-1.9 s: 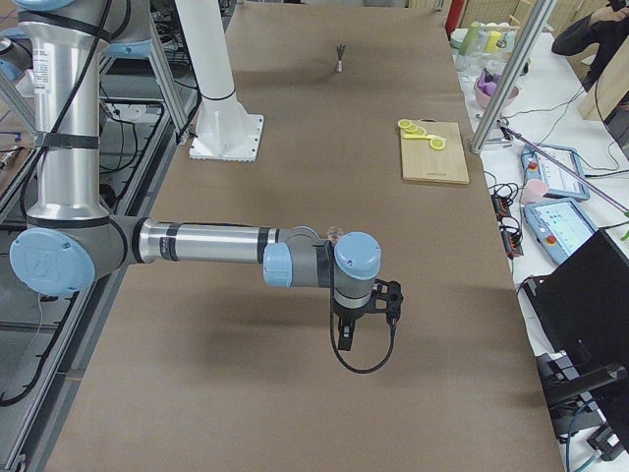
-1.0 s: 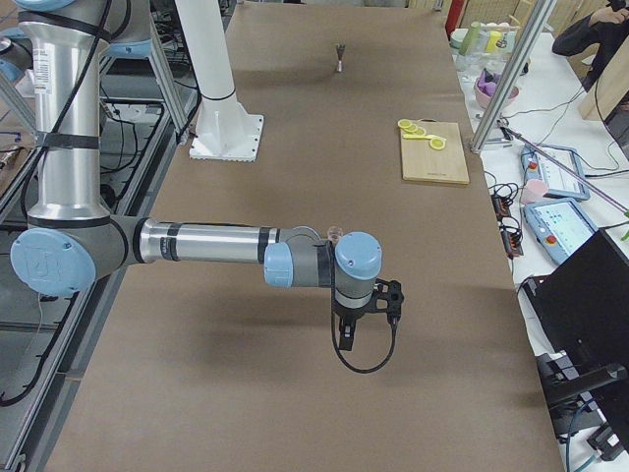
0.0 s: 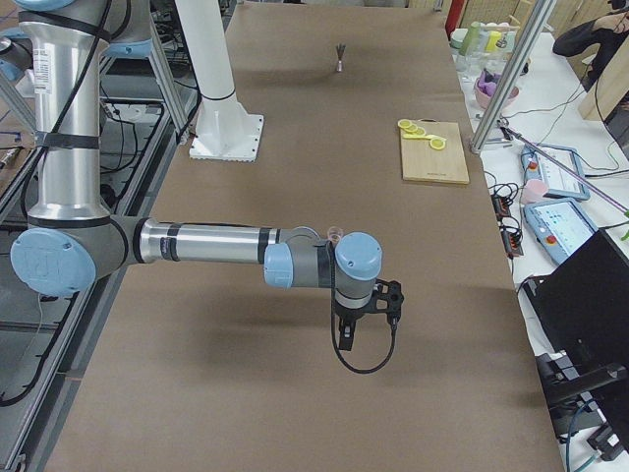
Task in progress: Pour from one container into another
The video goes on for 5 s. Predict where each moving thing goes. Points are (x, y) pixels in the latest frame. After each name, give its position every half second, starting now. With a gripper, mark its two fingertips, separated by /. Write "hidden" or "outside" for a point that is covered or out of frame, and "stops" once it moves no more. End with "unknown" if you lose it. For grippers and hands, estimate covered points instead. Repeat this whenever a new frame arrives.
robot's right gripper: (348, 309)/(345, 343) (348, 308)/(345, 343) (348, 308)/(344, 343) (347, 309)/(344, 344) (348, 309)/(344, 343) (354, 300)/(352, 335) (359, 263)/(363, 297) (352, 239)/(361, 271) (345, 225)/(359, 255) (335, 224)/(356, 249) (322, 234)/(347, 251)

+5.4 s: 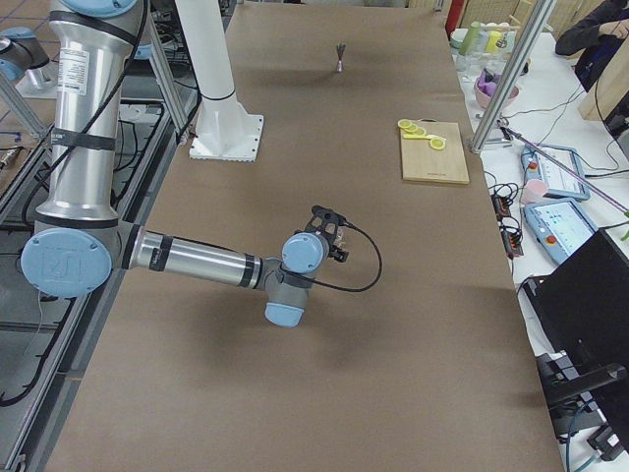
robot's left gripper: outside outside outside outside/(334, 0) (341, 4)/(333, 8) (333, 24)/(324, 31) (326, 30)/(315, 37) (324, 26)/(313, 30) (323, 36)/(313, 42) (320, 46)/(311, 54) (316, 46)/(309, 55)
robot's right gripper: (311, 238)/(338, 251) (306, 244)/(334, 253) (312, 240)/(339, 248) (309, 245)/(336, 251) (315, 250)/(342, 254) (317, 246)/(344, 249) (319, 244)/(346, 246) (326, 242)/(352, 245) (324, 242)/(348, 245) stops

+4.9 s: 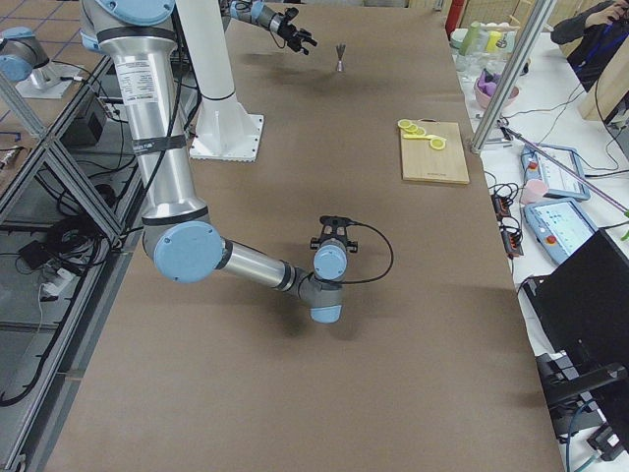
clear glass cup: (335, 239) (335, 239) (335, 239) (336, 237) (344, 230) (356, 221) (367, 211) (375, 200) (381, 188) (383, 178) (383, 170)
robot's left gripper: (316, 47)/(308, 56) (317, 43)/(311, 53) (320, 47)/(316, 57) (320, 51)/(317, 59) (326, 50)/(325, 60) (330, 49)/(330, 58) (332, 53)/(333, 61) (334, 52)/(335, 62) (337, 51)/(339, 61) (338, 53)/(341, 63) (341, 57)/(343, 63)
robot's right gripper: (324, 240)/(348, 242) (325, 240)/(346, 242) (327, 240)/(345, 241) (329, 238)/(343, 240) (336, 237)/(351, 238) (345, 231)/(360, 232) (359, 218)/(374, 219) (369, 200)/(384, 201) (373, 192)/(388, 193) (375, 182)/(390, 183) (376, 174)/(391, 175)

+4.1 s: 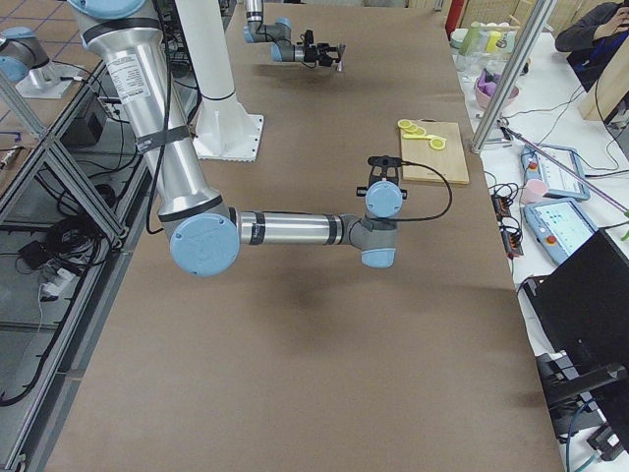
clear glass cup: (382, 185) (383, 176) (383, 168) (383, 159) hidden hidden hidden hidden hidden hidden (374, 114)
steel jigger: (340, 58) (340, 57) (341, 57) (341, 56) (342, 59) (343, 61) (345, 67) (347, 74) (351, 92) hidden hidden
robot's left gripper: (338, 51)/(340, 62) (339, 54)/(341, 63) (341, 58)/(343, 63) (344, 58)/(345, 60) (345, 54)/(345, 57) (346, 62)/(346, 66) (348, 68)/(347, 71) (352, 76)/(351, 80) (357, 92)/(355, 96) (368, 98)/(366, 103) (371, 98)/(368, 103)
robot's right gripper: (374, 190)/(389, 191) (375, 180)/(391, 181) (376, 172)/(391, 173) (375, 168)/(389, 169) (373, 160)/(388, 161) (370, 151)/(385, 152) (366, 140)/(381, 140) (360, 126)/(375, 127) (361, 118)/(376, 118) (356, 122)/(371, 121) (362, 121)/(377, 119)

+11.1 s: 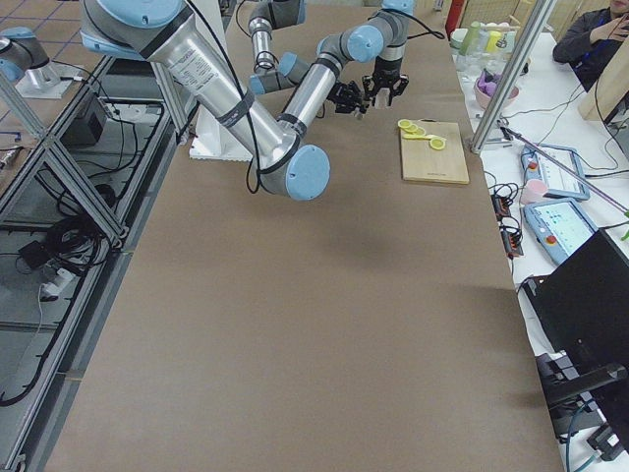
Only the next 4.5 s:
clear glass cup: (382, 99) (380, 100) (377, 100) (375, 100) (374, 99) (374, 99) (373, 100) (372, 101) (370, 108) (370, 112)
robot's left gripper: (369, 107)/(367, 111) (369, 107)/(367, 111) (369, 107)/(367, 111) (369, 107)/(367, 111) (369, 107)/(367, 111) (369, 107)/(367, 111) (369, 107)/(367, 111) (369, 106)/(367, 110) (369, 99)/(367, 103) (366, 80)/(364, 83)
robot's right gripper: (374, 106)/(388, 105) (371, 107)/(385, 106) (369, 108)/(383, 107) (367, 107)/(381, 105) (365, 107)/(379, 106) (366, 108)/(380, 106) (365, 108)/(379, 106) (363, 109)/(377, 108) (362, 114)/(377, 112) (359, 125)/(374, 123)

